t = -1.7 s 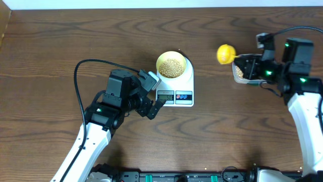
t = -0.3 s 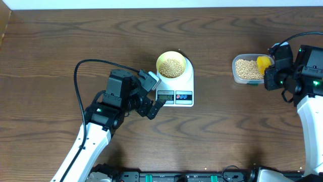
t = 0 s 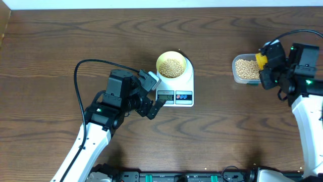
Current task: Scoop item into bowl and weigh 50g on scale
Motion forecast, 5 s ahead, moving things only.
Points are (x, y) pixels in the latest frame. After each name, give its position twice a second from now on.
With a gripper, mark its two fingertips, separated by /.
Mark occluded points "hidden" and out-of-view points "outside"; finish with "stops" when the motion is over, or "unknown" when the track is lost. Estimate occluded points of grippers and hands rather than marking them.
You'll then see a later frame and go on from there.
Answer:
yellow measuring scoop: (266, 64) (266, 69) (262, 73) (259, 75) stops
robot's right gripper: (265, 67)/(265, 67) (265, 68)/(265, 68) (261, 73)/(261, 73) (252, 67)/(266, 80) (252, 68)/(272, 82) (256, 69)/(281, 78) (246, 73)/(273, 76) (250, 73)/(279, 76) stops

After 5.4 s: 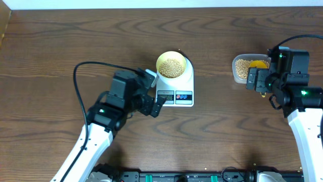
robot's left gripper: (144, 86)/(165, 99) (148, 100)/(173, 107) (144, 101)/(169, 105) (146, 99)/(171, 105) (131, 89)/(156, 97) (108, 94)/(134, 99) (98, 102)/(124, 103) stops
robot's right gripper: (249, 74)/(279, 76) (249, 74)/(279, 76) (249, 74)/(279, 76) (249, 74)/(279, 76) (249, 74)/(279, 76) (249, 74)/(279, 76) (249, 74)/(279, 76) (249, 74)/(279, 76) (249, 74)/(279, 76) (249, 75)/(278, 77) (251, 64)/(280, 67)

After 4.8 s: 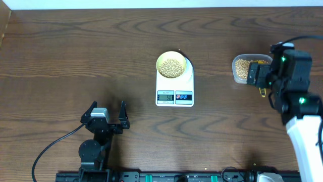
robot's right gripper: (251, 65)/(280, 67) (248, 84)/(275, 87) (246, 97)/(273, 101) (249, 100)/(277, 103) (253, 99)/(281, 104) (252, 100)/(281, 103) (250, 100)/(279, 102) stops

